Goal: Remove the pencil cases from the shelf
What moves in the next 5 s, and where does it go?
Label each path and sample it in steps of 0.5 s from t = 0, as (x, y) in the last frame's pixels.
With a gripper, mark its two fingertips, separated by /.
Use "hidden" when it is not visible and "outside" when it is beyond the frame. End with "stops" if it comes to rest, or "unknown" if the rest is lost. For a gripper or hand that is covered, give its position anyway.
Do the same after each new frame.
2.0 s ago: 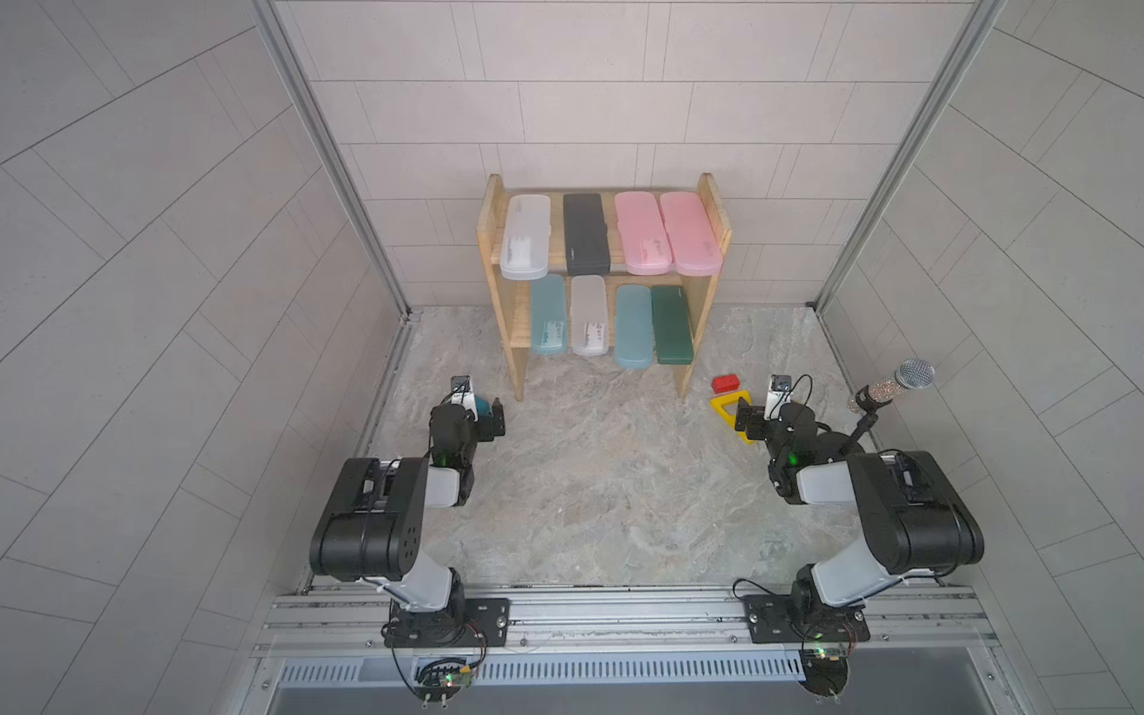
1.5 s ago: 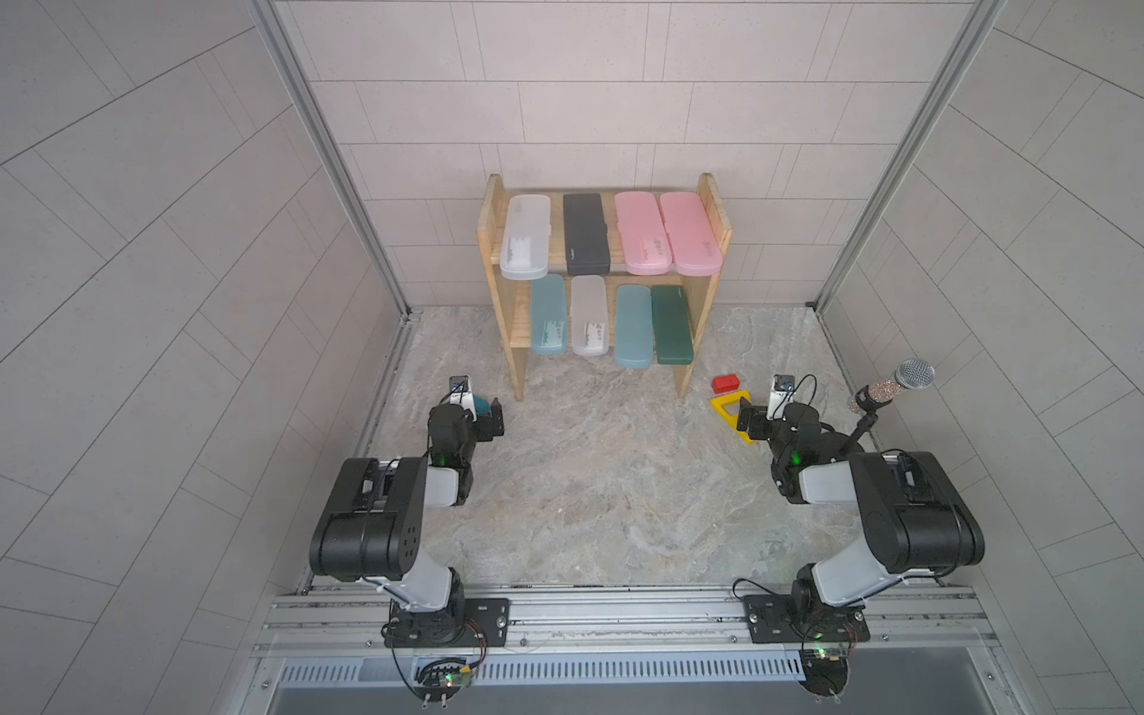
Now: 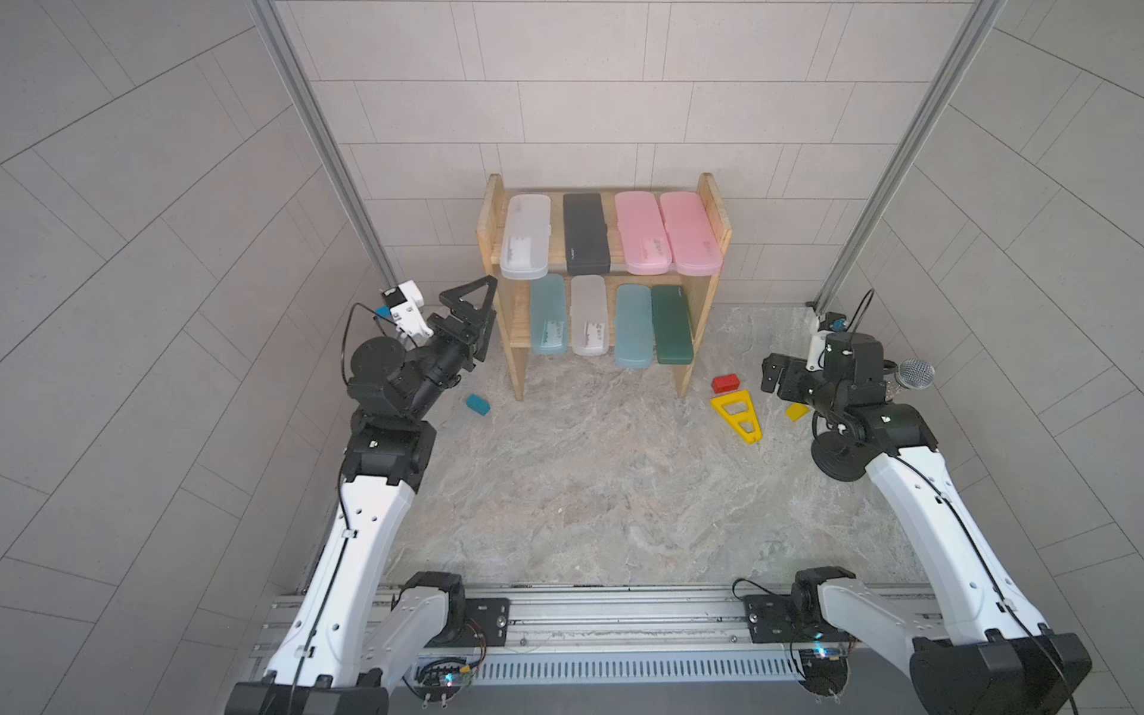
translucent white pencil case: (526, 236) (526, 236) (526, 236) (529, 229) (492, 247) (463, 264) (461, 280) (460, 296) (463, 311) (465, 316) (500, 347)
left gripper: (490, 277)/(495, 282) (506, 247)/(509, 254) (518, 248)/(522, 256) (518, 247)/(520, 254) (483, 292)/(489, 297) (454, 332)/(464, 334) (451, 347)/(462, 349) (448, 363)/(461, 364) (449, 375)/(461, 377) (449, 381)/(461, 383) (422, 370)/(477, 390)
right gripper: (765, 361)/(763, 386) (760, 352)/(758, 377) (758, 349)/(758, 374) (761, 345)/(761, 370) (688, 311)/(691, 329) (616, 287)/(621, 299) (550, 300)/(556, 311) (485, 312)/(490, 323) (440, 322)/(445, 332) (433, 327)/(436, 334) (472, 356)/(477, 365)

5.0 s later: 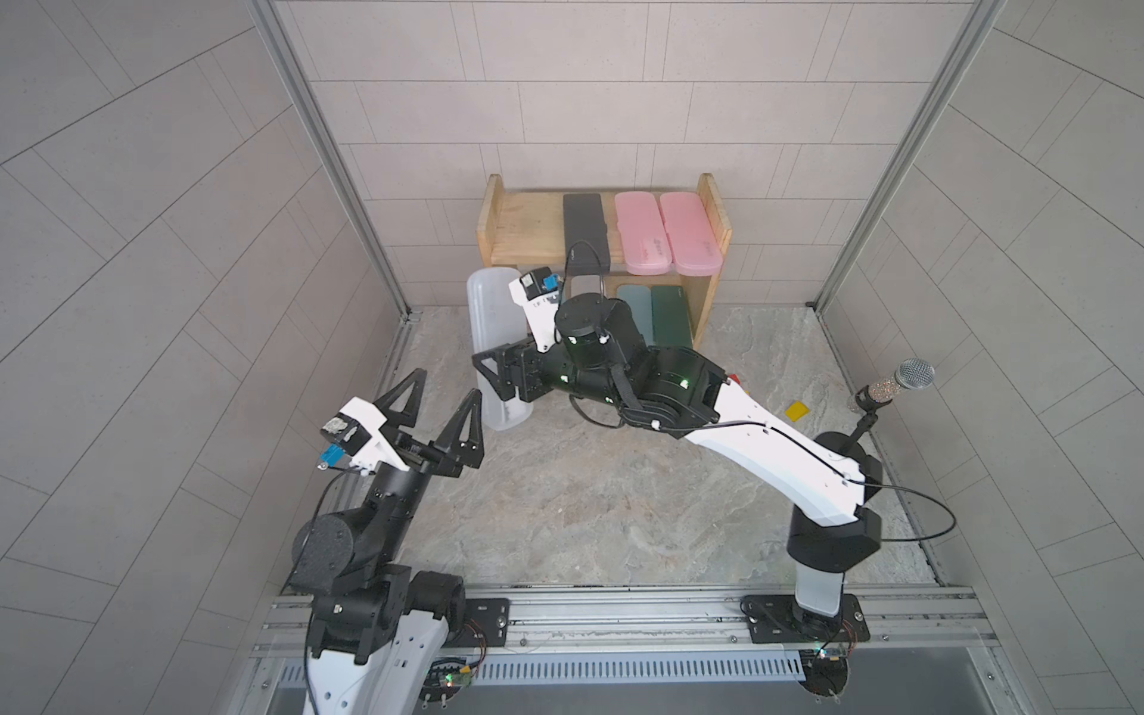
translucent white pencil case: (500, 347) (676, 442) (715, 466) stops
black pencil case: (586, 234) (586, 234) (586, 234) (586, 234) (586, 234) (586, 234) (586, 234) (583, 232) (559, 253) (519, 308) (507, 319)
left gripper: (422, 370)/(477, 390) (437, 358)/(486, 358) (447, 355)/(492, 348) (466, 332)/(502, 327) (508, 288)/(524, 291) (548, 261)/(553, 268) (584, 245)/(588, 252) (582, 251)/(586, 258) (556, 288)/(562, 293) (512, 361)/(521, 366) (498, 371)/(508, 375)
right gripper: (472, 356)/(477, 365) (654, 432)/(653, 445) (693, 444)/(692, 464) (697, 425)/(697, 453) (714, 397)/(714, 424) (721, 385)/(721, 412) (722, 384)/(722, 411) (726, 376)/(727, 400) (718, 338)/(724, 352) (633, 297)/(640, 308) (518, 324)/(523, 336)

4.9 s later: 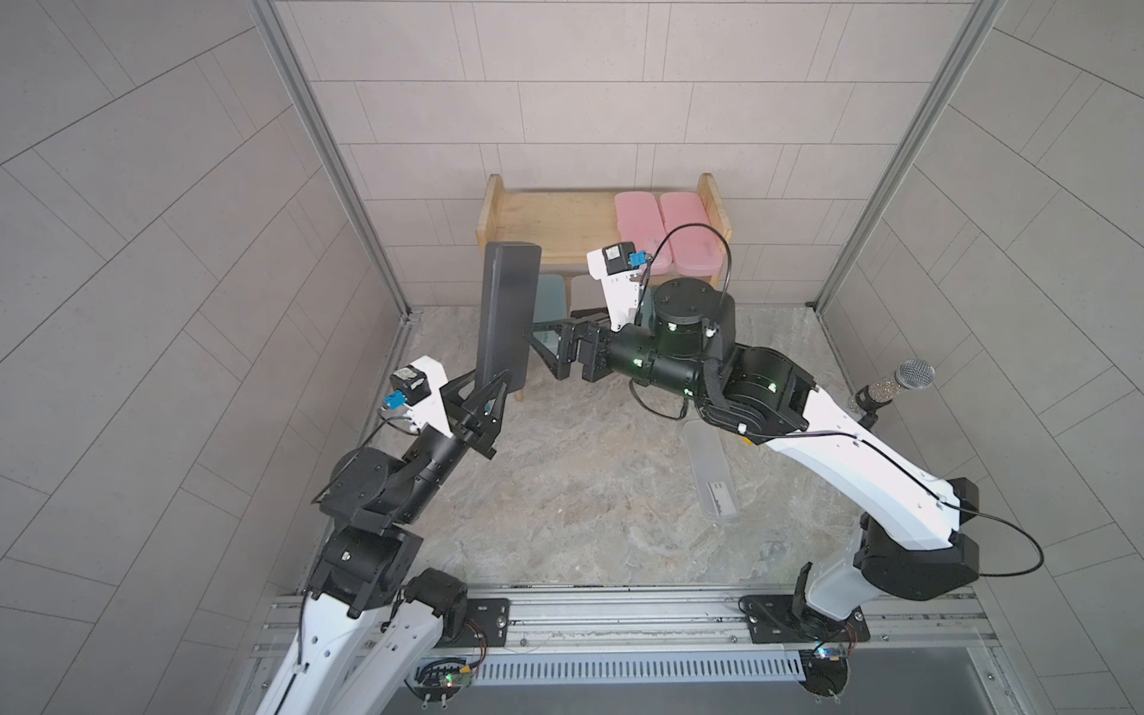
black pencil case: (508, 318) (504, 324) (508, 327) (626, 409) (674, 462) (672, 467) (685, 470) stops
left gripper: (499, 370)/(509, 374) (493, 375)/(504, 379) (492, 374)/(508, 386) (478, 363)/(518, 373) (480, 362)/(530, 367) (485, 367)/(533, 369) (486, 368)/(534, 370) (485, 365)/(533, 367) (547, 317)/(561, 322) (635, 270)/(640, 277) (651, 252)/(656, 257)
right gripper: (526, 325)/(531, 338) (488, 318)/(492, 329) (483, 329)/(486, 336) (608, 402)/(606, 413) (654, 448)/(653, 460) (650, 450)/(652, 465) (662, 449)/(666, 467) (666, 440)/(671, 467) (705, 405)/(706, 429) (734, 390)/(734, 410) (738, 384)/(738, 402)

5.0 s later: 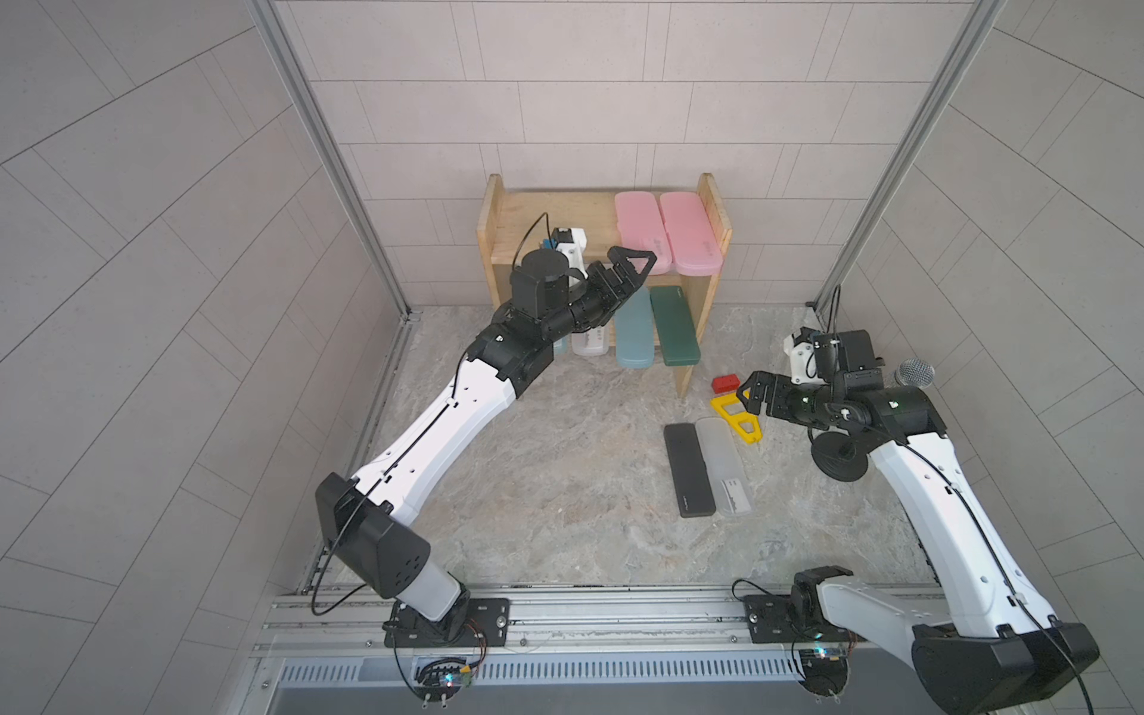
pink pencil case with label: (643, 232) (643, 232) (643, 231) (607, 266) (571, 302) (534, 338) (536, 340) (542, 349) (575, 390) (625, 451) (646, 474)
left gripper: (651, 252)/(656, 257) (647, 247)/(652, 254) (638, 247)/(642, 252) (599, 295)/(605, 300) (561, 343)/(568, 349) (522, 391)/(531, 397) (523, 394)/(531, 399) (514, 392)/(536, 404) (506, 385)/(541, 399) (503, 378)/(544, 387) (535, 362)/(570, 370)
right gripper: (738, 384)/(738, 402) (742, 381)/(742, 397) (744, 381)/(744, 397) (679, 369)/(680, 383) (615, 357)/(617, 369) (551, 345)/(554, 356) (522, 345)/(526, 354) (518, 354)/(520, 361) (552, 391)/(554, 400) (603, 444)/(604, 455) (643, 452)/(644, 465)

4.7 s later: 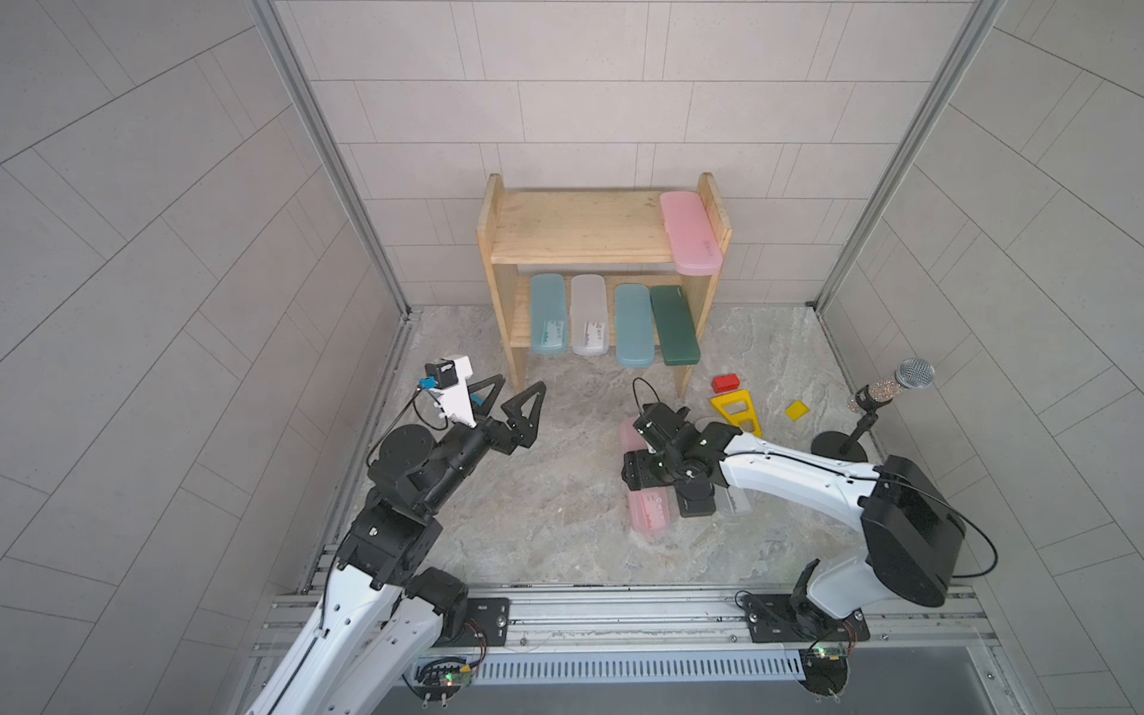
plain pink pencil case: (690, 234) (690, 234) (690, 234) (690, 234) (690, 234) (690, 235) (691, 235) (692, 236) (692, 232) (675, 228) (605, 252)
left gripper: (502, 375)/(545, 383) (557, 353)/(586, 361) (611, 331)/(627, 339) (661, 306)/(667, 314) (696, 270)/(701, 278) (710, 248)/(715, 255) (693, 246)/(698, 253) (685, 245)/(690, 252) (686, 246)/(691, 253) (669, 260)/(672, 266) (594, 299)/(598, 305)
right gripper: (624, 465)/(624, 477) (656, 444)/(658, 457) (688, 423)/(691, 438) (716, 404)/(721, 420) (729, 396)/(733, 411) (738, 391)/(742, 405) (740, 389)/(745, 402) (745, 385)/(750, 398) (749, 382)/(753, 395) (747, 369)/(750, 381) (723, 321)/(724, 332)

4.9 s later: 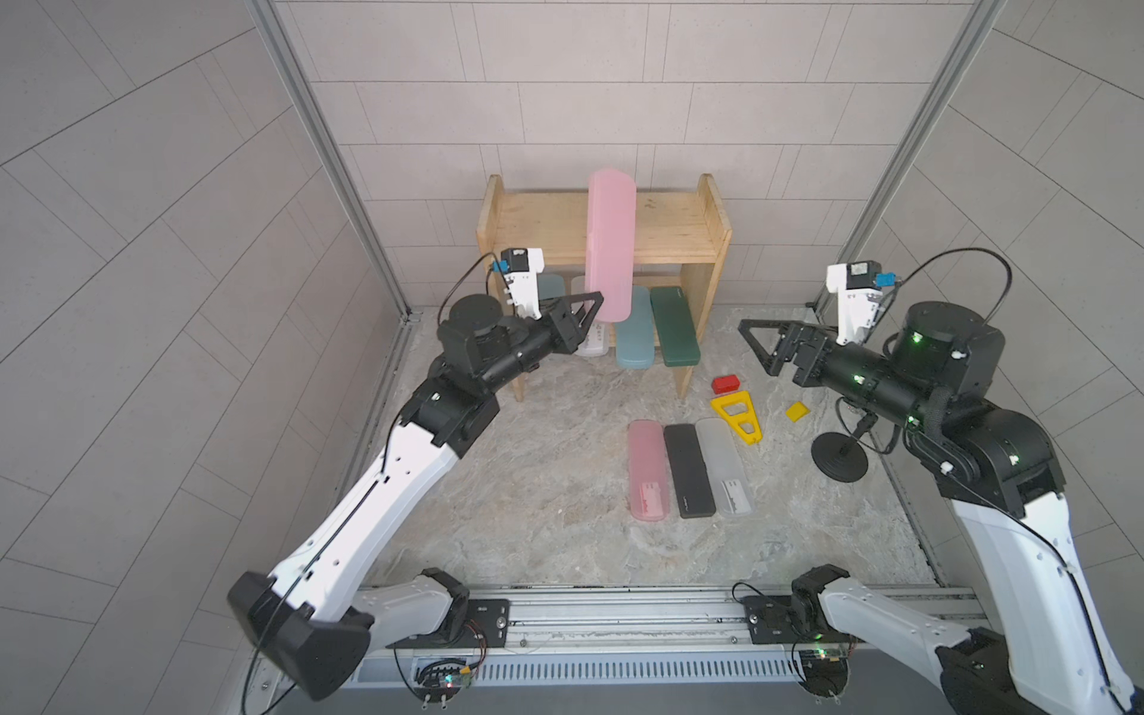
plain pink pencil case: (610, 247) (588, 273) (567, 300) (558, 312) (553, 319) (557, 328) (602, 380) (627, 455) (610, 462) (620, 467) (628, 472)
left gripper: (599, 293)/(602, 299) (574, 325)/(580, 330) (550, 356)/(557, 362) (542, 369)/(550, 375) (536, 374)/(545, 380) (527, 376)/(541, 382) (487, 365)/(538, 379) (481, 368)/(535, 378) (484, 375)/(536, 384) stops
right gripper: (740, 322)/(742, 332) (653, 319)/(655, 329) (565, 315)/(568, 325) (529, 305)/(532, 316) (526, 312)/(529, 321) (527, 323)/(529, 331) (575, 375)/(576, 382) (602, 444)/(602, 453) (587, 446)/(587, 458) (596, 450)/(596, 465) (605, 450)/(605, 468)

